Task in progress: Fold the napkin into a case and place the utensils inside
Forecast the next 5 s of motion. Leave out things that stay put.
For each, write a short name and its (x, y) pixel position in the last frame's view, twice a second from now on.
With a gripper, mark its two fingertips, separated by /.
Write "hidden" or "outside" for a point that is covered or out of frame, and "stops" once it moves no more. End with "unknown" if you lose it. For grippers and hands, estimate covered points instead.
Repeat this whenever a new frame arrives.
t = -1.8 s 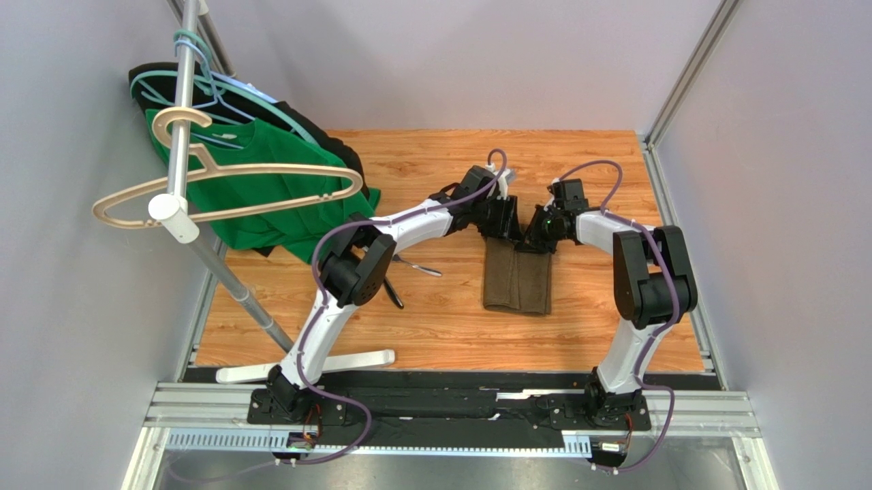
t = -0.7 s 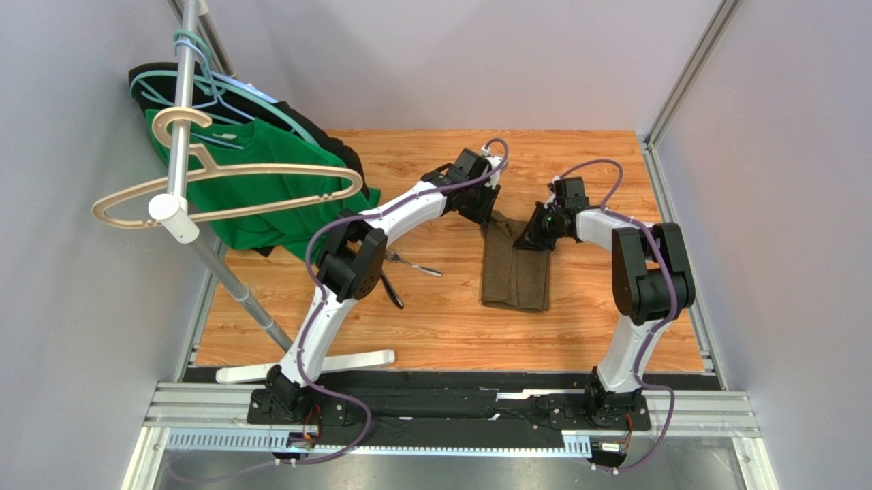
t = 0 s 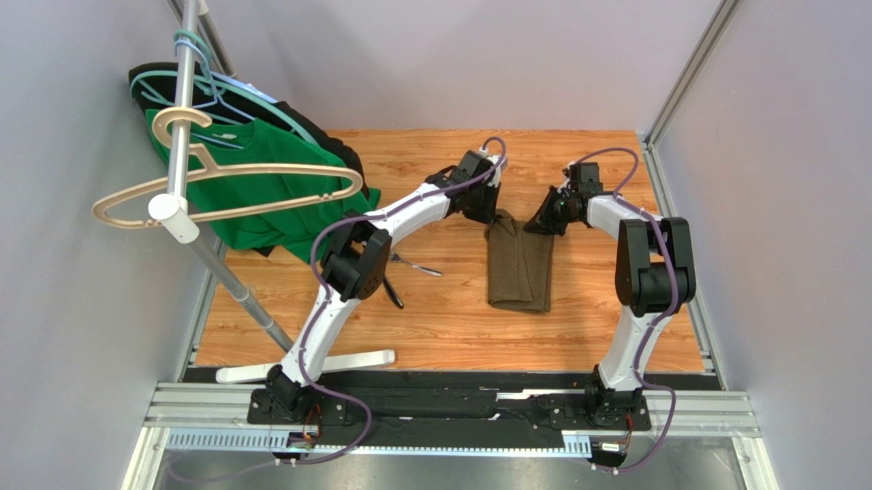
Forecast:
brown cloth napkin: (519, 264) (520, 267) (520, 269) (520, 270) (518, 273) (510, 276) (503, 280) stops
robot's left gripper: (495, 222)/(495, 222) (507, 224)/(507, 224) (513, 230)/(514, 230) (513, 231)/(514, 232) (514, 233)/(516, 233) (514, 235)/(515, 235) (505, 235)/(523, 241) (488, 238)/(509, 248) (493, 276)/(515, 293) (487, 288)/(505, 303) (489, 293)/(497, 300)
robot's right gripper: (526, 229)/(526, 229) (525, 238)/(525, 238) (526, 240)/(528, 242) (520, 272)/(531, 279) (518, 280)/(526, 284) (512, 279)/(512, 279) (503, 286)/(505, 288) (517, 289)/(518, 290) stops

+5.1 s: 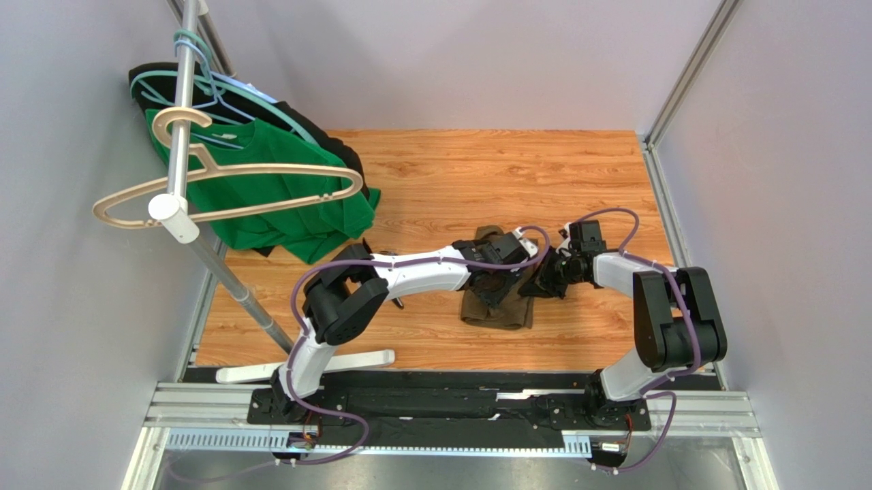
robot's left gripper: (488, 295)/(496, 302) (489, 300)/(499, 308) (481, 294)/(497, 308) (467, 310)/(483, 324) (472, 315)/(483, 324) (487, 313)/(487, 313) (494, 321)/(494, 321) (494, 321)/(497, 323) (487, 322)/(496, 329) (488, 309)/(489, 310) (482, 286)/(486, 287)
robot's right gripper: (522, 291)/(522, 291) (522, 290)/(522, 290) (522, 290)/(522, 290) (502, 298)/(502, 298) (494, 305)/(494, 305) (493, 312)/(493, 312) (499, 310)/(499, 310) (505, 304)/(505, 304) (504, 305)/(504, 305) (496, 312)/(496, 312) (504, 311)/(504, 311)

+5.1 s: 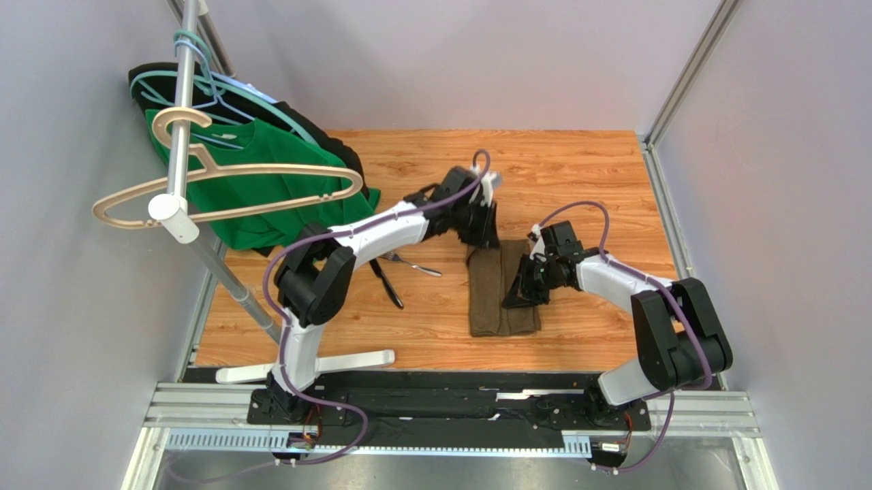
robot's left gripper: (497, 247)/(498, 247) (496, 242)/(496, 242) (499, 246)/(499, 246) (497, 248)/(503, 249) (491, 216)/(495, 217) (483, 222)/(484, 223) (492, 239)/(492, 239) (496, 240)/(496, 240) (495, 240)/(495, 240) (490, 242)/(515, 251) (523, 276)/(551, 289)
robot's right gripper: (504, 304)/(504, 304) (497, 286)/(497, 286) (496, 310)/(496, 310) (505, 301)/(505, 301) (507, 252)/(507, 252) (506, 237)/(506, 237) (507, 237)/(507, 237) (512, 228)/(512, 228) (507, 234)/(507, 234) (541, 232)/(559, 245) (603, 257)/(627, 291)

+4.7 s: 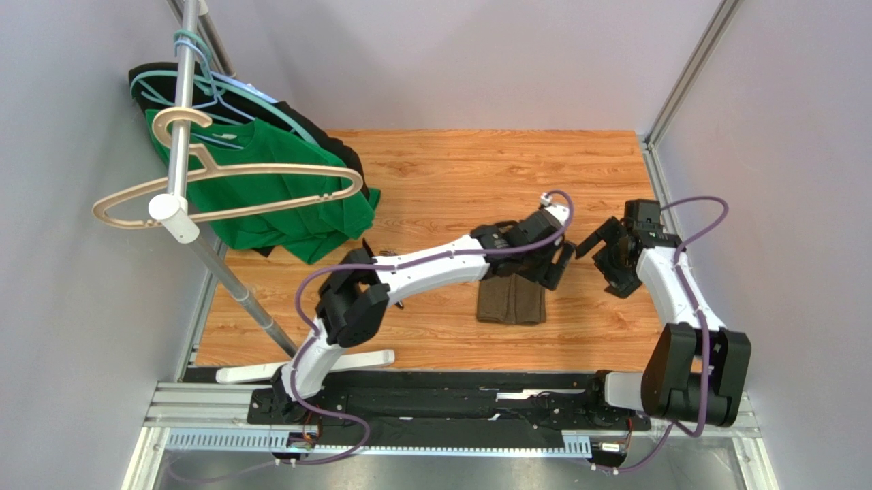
brown cloth napkin: (511, 276) (511, 276) (514, 281) (510, 292) (514, 295) (512, 301) (512, 301) (512, 301) (512, 300) (504, 298) (500, 298)
robot's left gripper: (527, 262)/(555, 276) (520, 278)/(544, 290) (529, 287)/(540, 292) (521, 302)/(521, 302) (527, 299)/(527, 299) (514, 298)/(535, 308) (540, 299)/(557, 309) (532, 316)/(551, 327) (533, 315)/(535, 316) (520, 319)/(520, 319) (522, 316)/(522, 316)
robot's right gripper: (578, 257)/(605, 287) (601, 261)/(624, 294) (574, 262)/(597, 289) (543, 255)/(562, 275) (526, 263)/(547, 281) (544, 267)/(570, 287) (585, 266)/(612, 294) (584, 278)/(611, 306) (573, 276)/(599, 302) (541, 269)/(562, 292) (526, 272)/(542, 289)

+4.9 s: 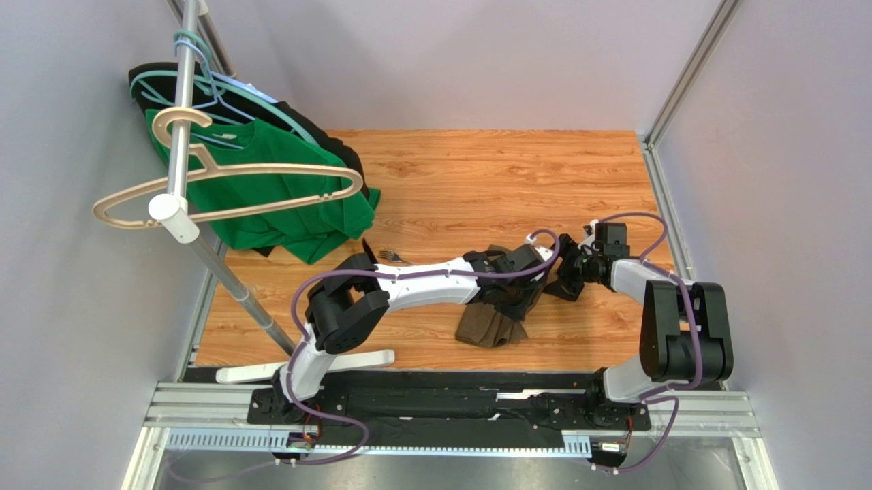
brown cloth napkin: (500, 298) (503, 298) (507, 301) (512, 302) (517, 303) (519, 304) (519, 305) (515, 307) (511, 305) (508, 295) (501, 281)
robot's left gripper: (522, 317)/(522, 317) (525, 311)/(525, 311) (533, 313)/(533, 313) (537, 315)/(537, 315) (533, 312)/(536, 314) (528, 289)/(554, 311) (525, 286)/(553, 308) (531, 285)/(558, 306) (536, 289)/(545, 297) (533, 280)/(533, 280) (531, 261)/(531, 261)
robot's right gripper: (527, 271)/(543, 289) (528, 275)/(543, 290) (525, 276)/(534, 282) (549, 279)/(549, 279) (546, 277)/(546, 277) (547, 284)/(547, 284) (547, 282)/(547, 282) (540, 285)/(540, 285) (540, 286)/(540, 286) (541, 257)/(566, 274) (534, 274)/(560, 289)

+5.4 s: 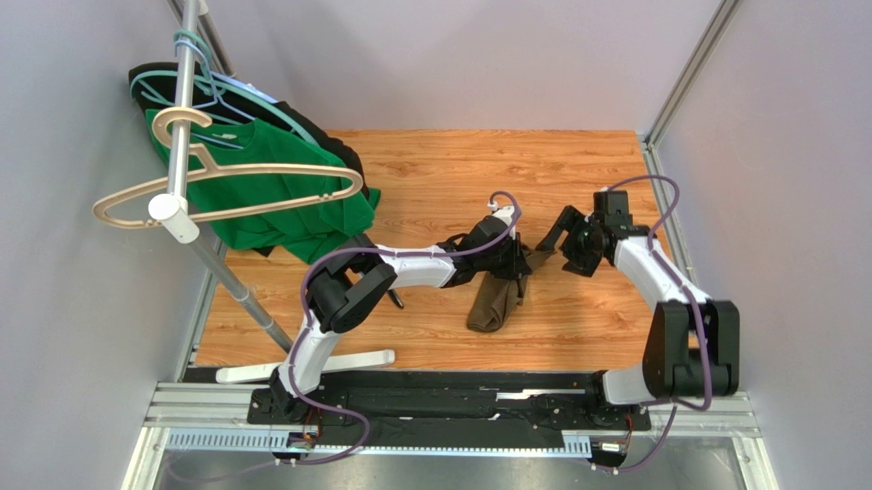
brown cloth napkin: (501, 286) (503, 285) (505, 289) (513, 295) (520, 299) (523, 301) (518, 302) (500, 291) stops
robot's left gripper: (530, 270)/(530, 270) (532, 269)/(532, 269) (537, 273)/(537, 273) (529, 272)/(544, 277) (522, 242)/(522, 242) (519, 263)/(519, 263) (520, 263)/(520, 263) (520, 264)/(520, 264) (506, 263)/(519, 267) (492, 255)/(516, 273) (491, 272)/(504, 281)
robot's right gripper: (537, 248)/(562, 266) (529, 254)/(551, 271) (538, 265)/(539, 265) (542, 267)/(543, 267) (543, 266)/(543, 266) (536, 259)/(551, 266) (535, 267)/(535, 267) (521, 261)/(521, 261) stops

